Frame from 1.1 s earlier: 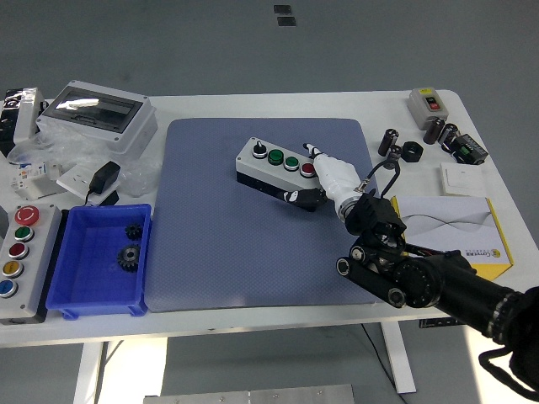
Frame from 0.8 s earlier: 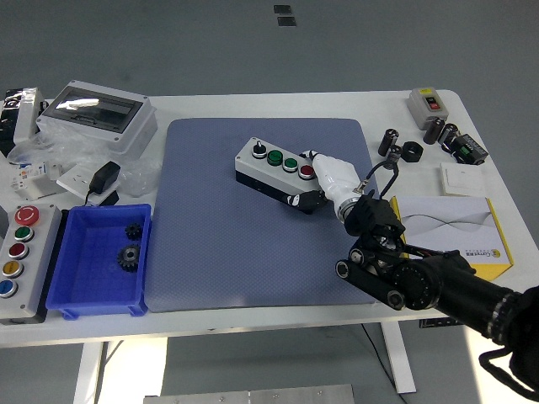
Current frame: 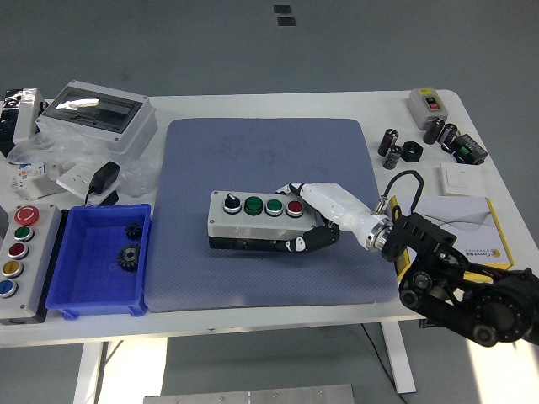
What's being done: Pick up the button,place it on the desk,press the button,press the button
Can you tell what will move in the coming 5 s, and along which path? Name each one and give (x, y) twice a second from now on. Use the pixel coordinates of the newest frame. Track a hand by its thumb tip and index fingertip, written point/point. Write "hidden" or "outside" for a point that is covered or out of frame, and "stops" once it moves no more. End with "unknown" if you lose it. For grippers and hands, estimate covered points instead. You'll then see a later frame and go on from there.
grey push-button control box: (262, 221) (263, 241) (265, 237) (269, 238) (273, 239) (276, 239) (277, 237) (279, 234) (287, 233) (293, 235) (296, 237)
white and black robot hand: (276, 246)/(277, 194) (280, 263)/(274, 211) (281, 260)/(276, 208) (287, 261)/(275, 201) (291, 261)/(279, 202) (295, 261)/(283, 201) (298, 259)/(285, 198) (300, 256)/(287, 196) (306, 253)/(295, 193) (306, 252)/(298, 191) (307, 232)/(306, 173)

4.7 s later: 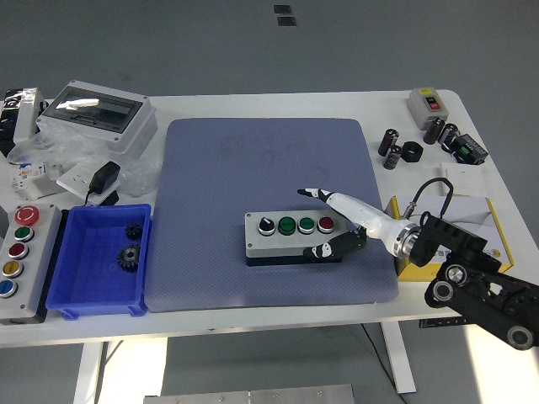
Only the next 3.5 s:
white and black robot hand: (305, 252)/(298, 191) (309, 220)/(312, 161) (316, 235)/(316, 189) (322, 238)/(313, 212) (325, 232)/(306, 223) (318, 221)/(297, 207) (346, 154)/(332, 132) (401, 114)/(376, 77)

